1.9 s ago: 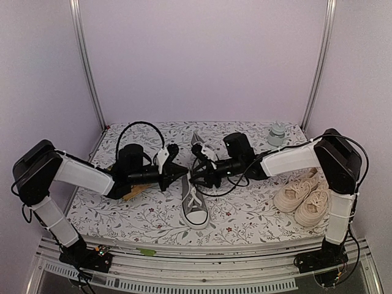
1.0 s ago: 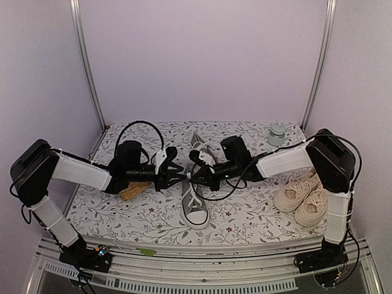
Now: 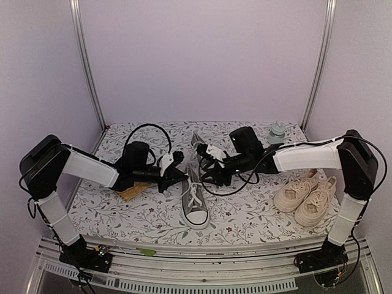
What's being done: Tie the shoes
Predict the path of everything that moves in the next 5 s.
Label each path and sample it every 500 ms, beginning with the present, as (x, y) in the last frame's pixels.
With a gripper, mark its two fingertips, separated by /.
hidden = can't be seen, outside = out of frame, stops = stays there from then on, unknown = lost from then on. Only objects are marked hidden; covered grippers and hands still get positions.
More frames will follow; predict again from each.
robot's left gripper: (187, 178)/(187, 178) (187, 177)/(187, 177) (186, 176)/(186, 177) (188, 181)/(188, 181) (185, 181)/(185, 181) (185, 180)/(185, 180) (186, 178)/(186, 178) (186, 177)/(186, 177) (185, 173)/(188, 179) (169, 181)/(176, 188) (172, 189)/(172, 190)
robot's right gripper: (201, 180)/(203, 171) (214, 223)/(217, 213) (219, 220)/(219, 220) (212, 167)/(212, 167) (168, 155)/(169, 154) (183, 157)/(186, 152) (186, 178)/(187, 172) (186, 181)/(187, 179) stops

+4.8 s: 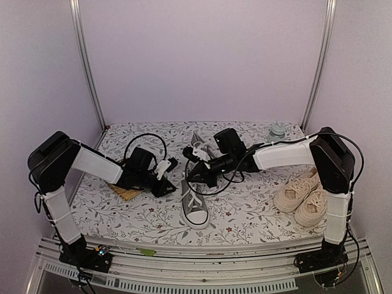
robot's left gripper: (171, 186)/(175, 190) (175, 195)/(175, 195) (190, 202)/(190, 202) (208, 190)/(208, 191) (214, 191)/(215, 201) (208, 192)/(209, 206) (176, 172)/(178, 182) (188, 164)/(190, 172) (189, 171)/(189, 171) (184, 175)/(184, 175) (182, 176)/(183, 177)
robot's right gripper: (187, 179)/(187, 179) (188, 179)/(188, 179) (190, 178)/(190, 178) (192, 176)/(192, 176) (192, 176)/(192, 176) (192, 176)/(192, 176) (191, 176)/(191, 176) (190, 180)/(190, 180) (190, 180)/(190, 177) (195, 182)/(196, 176) (196, 181)/(196, 181)

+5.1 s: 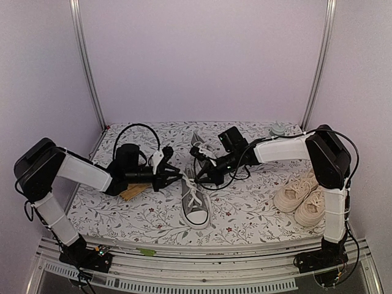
robot's left gripper: (179, 171)/(181, 177) (183, 167)/(186, 183) (189, 175)/(189, 189) (191, 178)/(192, 182) (190, 183)/(191, 183) (190, 178)/(190, 178) (189, 180)/(189, 180) (190, 179)/(190, 179) (189, 179)/(189, 179) (189, 177)/(189, 178) (185, 171)/(189, 181)
robot's right gripper: (196, 181)/(196, 181) (195, 181)/(195, 181) (195, 180)/(195, 180) (194, 179)/(194, 179) (197, 173)/(198, 170) (195, 173)/(195, 172) (191, 179)/(191, 179) (192, 183)/(192, 181) (194, 179)/(194, 179) (194, 177)/(194, 177) (195, 175)/(195, 175)

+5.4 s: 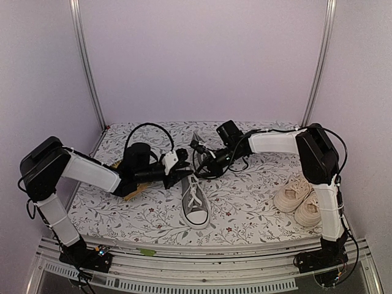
gray sneaker with white laces: (195, 200) (195, 200) (195, 200) (195, 200) (195, 200) (195, 200) (195, 200) (195, 200) (195, 198) (189, 187) (177, 167)
robot's left gripper: (190, 165)/(192, 173) (184, 175)/(184, 175) (174, 182)/(174, 182) (170, 184)/(170, 184) (169, 185)/(170, 186) (170, 187)/(170, 187) (165, 181)/(174, 189) (177, 147)/(189, 155) (191, 166)/(193, 168) (180, 155)/(180, 156) (167, 141)/(168, 142)
robot's right gripper: (196, 176)/(196, 176) (201, 174)/(201, 174) (212, 182)/(212, 182) (215, 186)/(215, 186) (216, 188)/(216, 188) (216, 189)/(216, 189) (215, 187)/(220, 181) (213, 152)/(225, 144) (217, 153)/(230, 145) (241, 143)/(257, 139) (302, 153)/(319, 159)

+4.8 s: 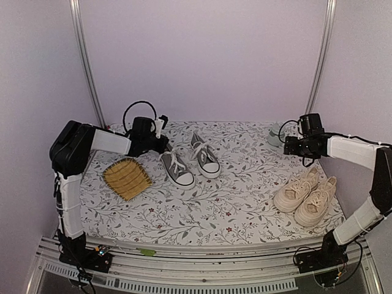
cream sneaker: (296, 191) (296, 191) (285, 189) (262, 176) (252, 159) (253, 157) (230, 199) (220, 205) (222, 209) (221, 213) (221, 213)
robot's left gripper: (166, 140)/(167, 141) (161, 135)/(172, 139) (150, 116)/(164, 123) (200, 161)/(203, 179) (228, 169)/(230, 189) (218, 182)/(218, 182) (185, 178)/(186, 178) (176, 179)/(177, 179) (176, 182)/(176, 182) (175, 182)/(175, 182) (177, 194)/(177, 194)
robot's right gripper: (285, 146)/(303, 150) (306, 159)/(324, 168) (304, 168)/(304, 169) (263, 137)/(263, 137) (242, 113)/(242, 113) (245, 112)/(246, 112) (219, 161)/(219, 161) (208, 170)/(210, 170) (207, 178)/(208, 177) (198, 170)/(211, 167) (242, 187)/(256, 185)

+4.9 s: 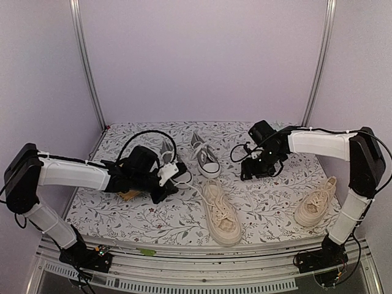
robot's left gripper: (177, 191)/(177, 191) (167, 199)/(173, 209) (157, 209)/(165, 217) (156, 207)/(156, 207) (183, 204)/(183, 204) (198, 202)/(198, 202) (183, 185)/(183, 185) (195, 203)/(195, 204) (199, 204)/(199, 205) (189, 188)/(189, 188) (168, 188)/(168, 188)
robot's right gripper: (241, 179)/(255, 177) (246, 201)/(255, 199) (254, 198)/(254, 198) (259, 187)/(259, 187) (232, 206)/(232, 206) (224, 206)/(224, 206) (234, 176)/(234, 176) (223, 160)/(223, 160) (184, 178)/(184, 177) (183, 181)/(188, 176) (191, 172)/(196, 165)

